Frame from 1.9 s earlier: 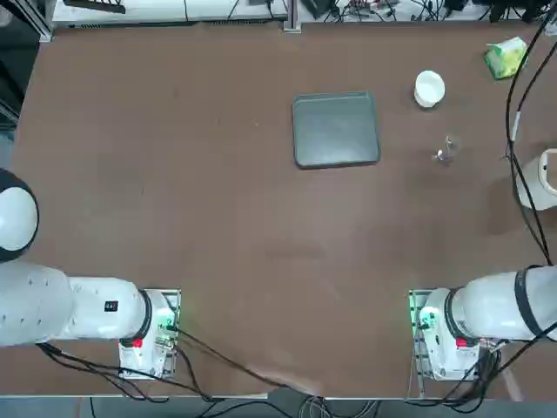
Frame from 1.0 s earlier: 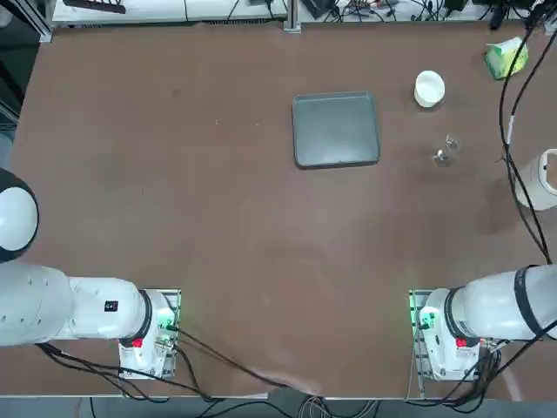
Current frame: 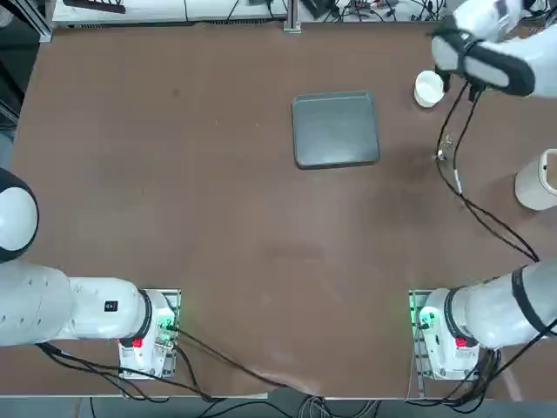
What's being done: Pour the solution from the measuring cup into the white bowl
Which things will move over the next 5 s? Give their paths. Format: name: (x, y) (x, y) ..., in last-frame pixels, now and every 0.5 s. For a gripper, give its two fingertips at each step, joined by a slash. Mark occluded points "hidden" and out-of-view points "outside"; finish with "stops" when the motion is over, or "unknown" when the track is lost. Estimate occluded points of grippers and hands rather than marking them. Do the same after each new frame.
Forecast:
small clear measuring cup: (446, 150) (446, 150) (446, 150) (446, 150) (446, 150) (446, 150) (446, 150) (446, 146) (446, 138) hidden hidden
right gripper: (446, 91)/(473, 100) (423, 131)/(446, 140) (423, 137)/(444, 147) (424, 143)/(442, 154) (428, 146)/(445, 158) (435, 147)/(451, 161) (438, 147)/(453, 160) (440, 143)/(454, 156) (436, 128)/(452, 140) (425, 106)/(440, 117) (418, 97)/(433, 106)

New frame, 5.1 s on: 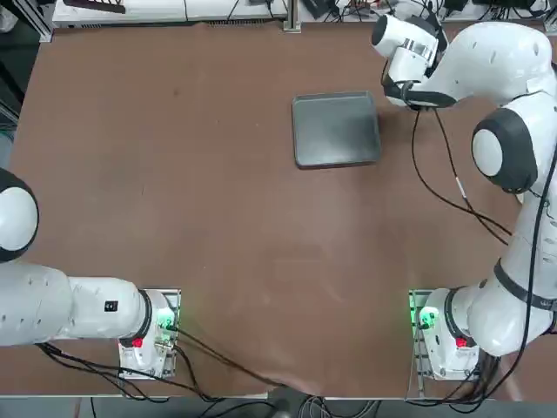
small clear measuring cup: hidden hidden hidden hidden (421, 85) (421, 84) (423, 80) (425, 75) (428, 68) (431, 61) (436, 54)
right gripper: (416, 94)/(432, 104) (416, 91)/(431, 100) (415, 87)/(430, 97) (415, 83)/(430, 94) (416, 77)/(428, 92) (418, 73)/(429, 91) (419, 70)/(430, 89) (421, 65)/(431, 85) (425, 57)/(433, 79) (428, 49)/(434, 72) (433, 42)/(437, 68)

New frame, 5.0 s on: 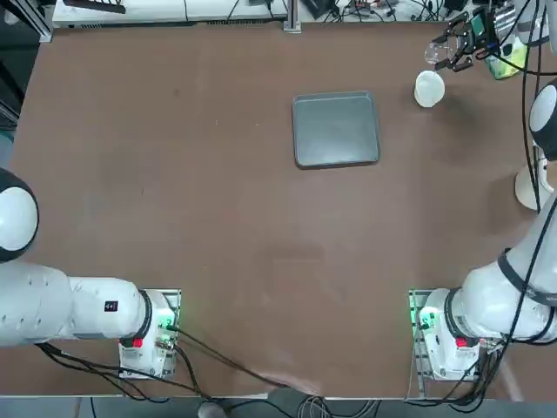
small clear measuring cup: (436, 54) (441, 51) (440, 55) (438, 61) (443, 82) hidden hidden hidden hidden hidden hidden
right gripper: (433, 42)/(437, 68) (440, 39)/(440, 66) (437, 43)/(442, 68) (433, 51)/(444, 72) (438, 73)/(452, 91) (440, 111)/(456, 125) (441, 132)/(458, 145) (443, 141)/(459, 154) (443, 137)/(459, 149) (439, 136)/(455, 149) (433, 139)/(452, 154)

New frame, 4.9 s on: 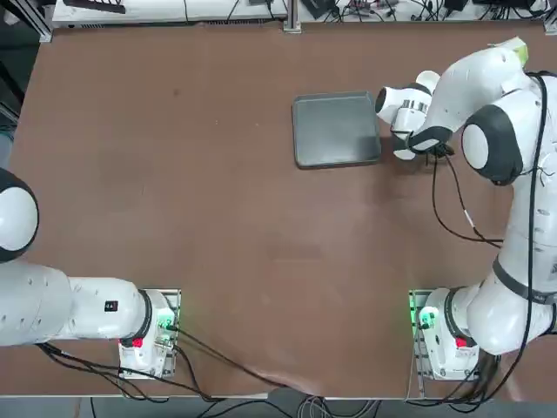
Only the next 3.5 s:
right gripper: (436, 138)/(453, 153) (426, 143)/(446, 155) (411, 146)/(433, 152) (407, 129)/(430, 132) (429, 99)/(455, 101) (450, 70)/(480, 69) (465, 42)/(497, 41) (472, 17)/(505, 17)

